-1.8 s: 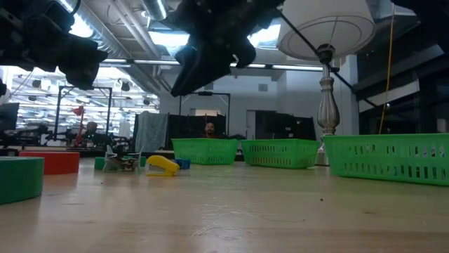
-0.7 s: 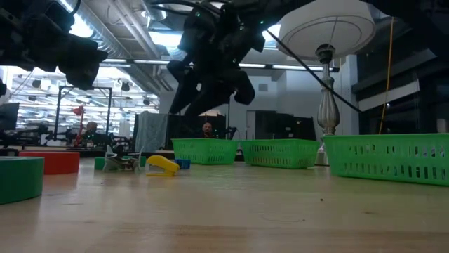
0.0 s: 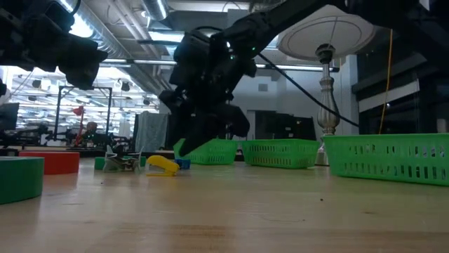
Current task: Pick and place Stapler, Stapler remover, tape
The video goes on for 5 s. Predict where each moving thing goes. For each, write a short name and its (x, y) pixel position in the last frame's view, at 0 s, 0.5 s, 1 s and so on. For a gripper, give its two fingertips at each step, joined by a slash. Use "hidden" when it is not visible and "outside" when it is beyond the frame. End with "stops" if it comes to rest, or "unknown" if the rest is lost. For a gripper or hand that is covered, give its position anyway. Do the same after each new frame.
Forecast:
small blue stapler: (180, 164) (182, 164) (200, 164) (200, 164) (200, 164) (200, 164) (198, 159) (193, 137) (192, 103) (206, 104) (207, 114)
robot's right gripper: (180, 154)/(167, 148) (187, 169)/(176, 164) (189, 173)/(186, 173) (184, 148)/(182, 148) (199, 142)/(195, 142) (204, 166)/(200, 160) (199, 169)/(198, 166) (195, 148)/(194, 146) (192, 102)/(193, 102) (209, 107)/(210, 107) (207, 116)/(208, 116)

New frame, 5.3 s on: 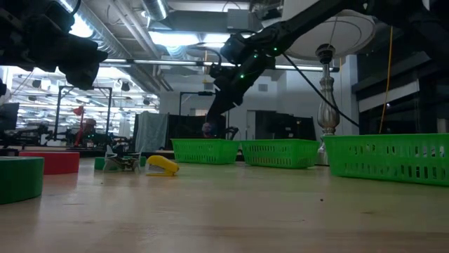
robot's right gripper: (207, 117)/(210, 117) (209, 113)/(212, 113) (202, 107)/(204, 108) (189, 94)/(187, 96) (176, 82)/(178, 87) (157, 78)/(169, 86) (129, 67)/(148, 89) (135, 42)/(142, 72) (111, 54)/(108, 72) (24, 26)/(37, 45) outside/(5, 71)

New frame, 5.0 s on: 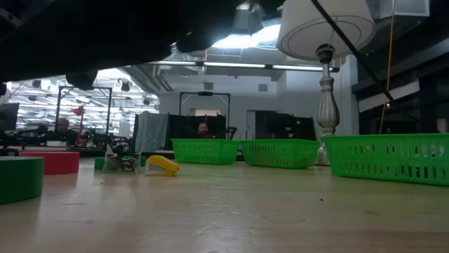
green tape roll: (15, 180) (17, 180) (25, 178) (35, 177) (38, 176) (41, 176) (81, 170) (137, 148) (166, 141) (210, 99) (274, 112)
yellow stapler: (162, 166) (162, 166) (162, 166) (162, 166) (162, 166) (162, 166) (162, 166) (170, 166) (175, 167) stops
metal staple remover: (122, 162) (122, 162) (122, 162) (122, 162) (122, 162) (122, 162) (122, 162) (130, 161) stops
robot's right gripper: outside/(5, 71) outside (34, 191)/(38, 174) (45, 178)/(45, 171) (35, 164)/(40, 153) (40, 186)/(44, 174) (76, 170)/(77, 168) (127, 144)/(129, 145) (159, 137)/(161, 139) (200, 91)/(200, 93) (274, 108)/(274, 109)

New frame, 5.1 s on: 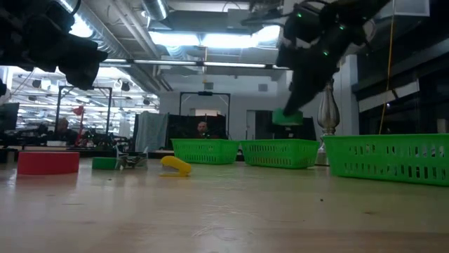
green tape roll: (288, 117) (294, 131) hidden hidden hidden hidden hidden hidden hidden hidden hidden
robot's left gripper: (105, 54)/(96, 47) (105, 54)/(96, 47) (105, 54)/(96, 47) (105, 54)/(96, 47) (105, 54)/(96, 47) (105, 54)/(96, 47) (105, 54)/(96, 47) (105, 37)/(95, 29) (107, 52)/(100, 41) (79, 102)/(70, 95) (69, 144)/(57, 141)
robot's right gripper: (284, 116)/(283, 116) (289, 131)/(289, 131) (286, 141)/(286, 141) (289, 142)/(290, 143) (271, 114)/(272, 117) (246, 74)/(247, 80) (228, 43)/(232, 54) (219, 1)/(226, 19) outside/(227, 15) (220, 2)/(227, 18) (221, 4)/(228, 20)

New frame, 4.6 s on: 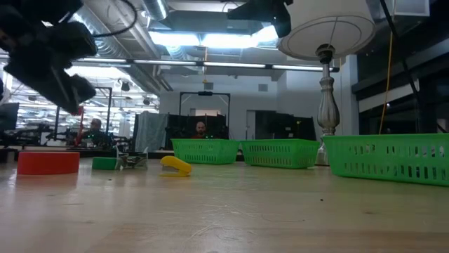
red tape roll: (48, 163) (48, 162) (44, 159) (41, 160) (38, 161) (58, 128) (131, 45) (167, 10) (178, 7) (184, 6) (184, 7)
robot's left gripper: (77, 111)/(66, 105) (70, 148)/(58, 145) (78, 145)/(67, 143) (68, 144)/(55, 144) (61, 164)/(40, 167) (62, 153)/(59, 153) (145, 64)/(145, 62) (175, 9)/(175, 7) (187, 13)/(188, 10) stops
robot's right gripper: (220, 2)/(227, 18) (221, 4)/(228, 20) (221, 2)/(228, 18) (221, 2)/(228, 18) (221, 2)/(228, 19) (221, 2)/(228, 19) outside/(220, 16) outside outside outside outside/(190, 4)

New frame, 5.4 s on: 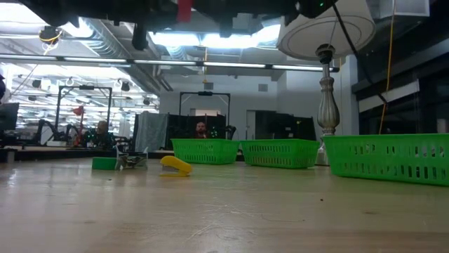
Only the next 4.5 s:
red tape roll: (184, 7) (187, 10) (189, 13) (238, 57) (269, 100) (271, 112) (270, 116) (270, 121) (274, 124) (274, 125)
robot's left gripper: (184, 18)/(185, 14) (187, 17)/(188, 13) (187, 26)/(188, 16) (154, 37)/(154, 23) (140, 6)/outside outside (127, 25)/(121, 11) (128, 28)/(122, 15) (129, 37)/(124, 26) (130, 39)/(124, 28)
robot's right gripper: outside outside (182, 4)/(182, 8) (227, 48)/(228, 51) (262, 100)/(263, 102) (263, 112)/(265, 114) (262, 112)/(264, 114) (264, 123)/(265, 125) (269, 125)/(270, 126) (269, 123)/(269, 126)

